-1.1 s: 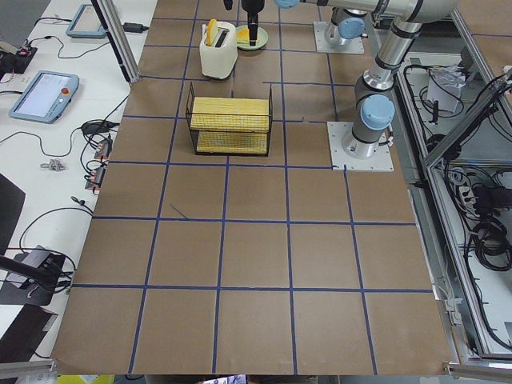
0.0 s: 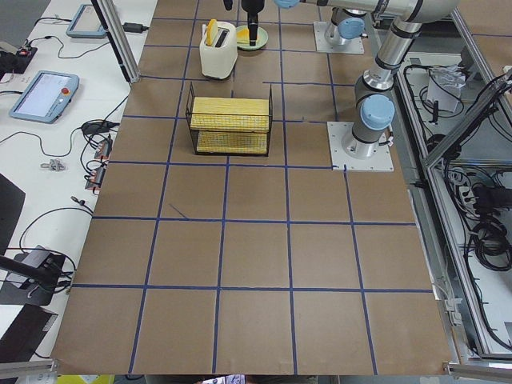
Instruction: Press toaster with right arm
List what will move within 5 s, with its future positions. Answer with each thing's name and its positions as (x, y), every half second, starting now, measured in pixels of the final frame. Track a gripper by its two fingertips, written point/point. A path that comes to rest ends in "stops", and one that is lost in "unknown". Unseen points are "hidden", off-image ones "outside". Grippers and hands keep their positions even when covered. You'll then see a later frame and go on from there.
left gripper: (227, 10)/(230, 10) (227, 10)/(230, 10) (227, 13)/(230, 13) (228, 18)/(230, 18) (228, 23)/(230, 23) (227, 26)/(230, 26) (227, 30)/(229, 30) stops

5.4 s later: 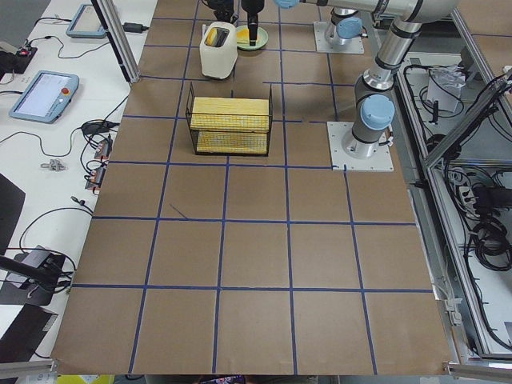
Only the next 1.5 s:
left gripper: (226, 32)/(229, 32) (227, 24)/(229, 24) (227, 16)/(229, 16) (227, 10)/(230, 10)

